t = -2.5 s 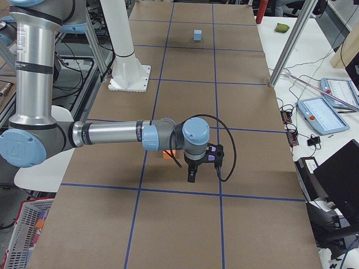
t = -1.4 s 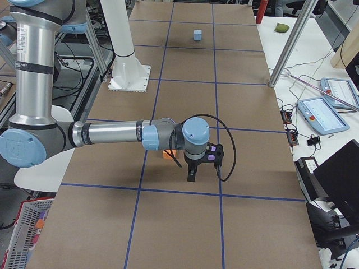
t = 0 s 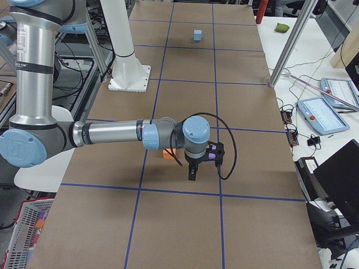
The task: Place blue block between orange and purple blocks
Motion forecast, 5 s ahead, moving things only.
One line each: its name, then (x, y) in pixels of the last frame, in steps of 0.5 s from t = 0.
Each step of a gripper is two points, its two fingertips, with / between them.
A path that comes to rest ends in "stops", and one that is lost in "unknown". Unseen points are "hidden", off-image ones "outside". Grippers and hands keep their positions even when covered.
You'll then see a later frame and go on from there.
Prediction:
light blue block: (197, 35) (197, 35) (197, 35) (197, 35) (197, 35) (197, 35) (197, 33) (199, 31) (204, 38) (204, 62) (202, 72)
robot's left gripper: outside/(207, 2) (202, 14)/(203, 19) (198, 26)/(198, 31) (197, 28)/(197, 34) (197, 30)/(196, 36) (197, 33)/(196, 39) (197, 36)/(196, 40) (197, 32)/(197, 35) (203, 41)/(204, 44) (204, 63)/(204, 68) (199, 78)/(198, 82)
robot's right gripper: (195, 157)/(193, 176) (195, 157)/(193, 177) (195, 158)/(193, 177) (195, 158)/(193, 177) (195, 158)/(193, 177) (195, 159)/(192, 178) (195, 159)/(193, 178) (196, 154)/(195, 173) (199, 148)/(198, 166) (205, 138)/(205, 156) (216, 118)/(216, 135)

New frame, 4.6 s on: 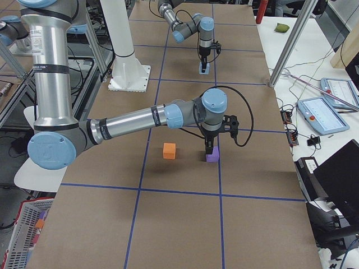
light blue block: (204, 68) (201, 74) (197, 78) (197, 78) (197, 78) (197, 78) (197, 78) (197, 77) (196, 76) (203, 77) (205, 90)
robot's left gripper: (203, 69)/(203, 74) (197, 78)/(197, 83) (201, 72)/(201, 79) (215, 52)/(217, 57) (217, 31)/(218, 36) (217, 17)/(216, 22) (216, 15)/(215, 21) (216, 15)/(215, 21) (216, 15)/(215, 21) (216, 12)/(214, 18) (215, 5)/(212, 11)
robot's right gripper: (208, 134)/(208, 151) (217, 111)/(217, 127) (220, 72)/(219, 86) (209, 50)/(207, 62) (202, 52)/(201, 61) (200, 64)/(200, 73) (198, 71)/(198, 79) (197, 76)/(197, 84) (196, 76)/(196, 81) (201, 68)/(200, 74) (209, 92)/(210, 99)

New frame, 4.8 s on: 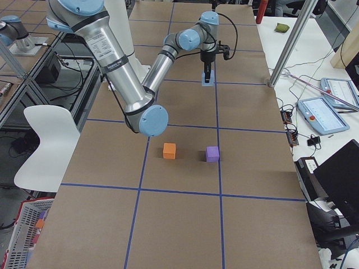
light blue block: (208, 78) (203, 104) (198, 129) (194, 148) (192, 149) (191, 150) stops
robot's left gripper: (215, 9)/(213, 15) (214, 3)/(211, 9) (214, 3)/(211, 9) (214, 4)/(211, 10) (214, 4)/(211, 10) (214, 4)/(211, 10) (214, 4)/(211, 10) (214, 5)/(211, 10) (214, 4)/(211, 9) outside/(211, 1) outside
robot's right gripper: (207, 78)/(207, 84) (205, 113)/(206, 121) (198, 139)/(198, 148) (191, 144)/(191, 152) (190, 146)/(190, 154) (190, 146)/(191, 154) (190, 147)/(191, 155) (192, 146)/(193, 155) (202, 135)/(202, 150) (205, 135)/(206, 152) (195, 156)/(198, 176)

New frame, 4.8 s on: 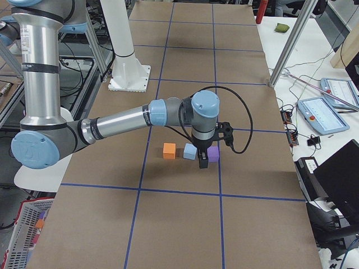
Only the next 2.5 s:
robot's right gripper: (199, 147)/(202, 166) (194, 164)/(196, 184) (194, 176)/(196, 197) stops

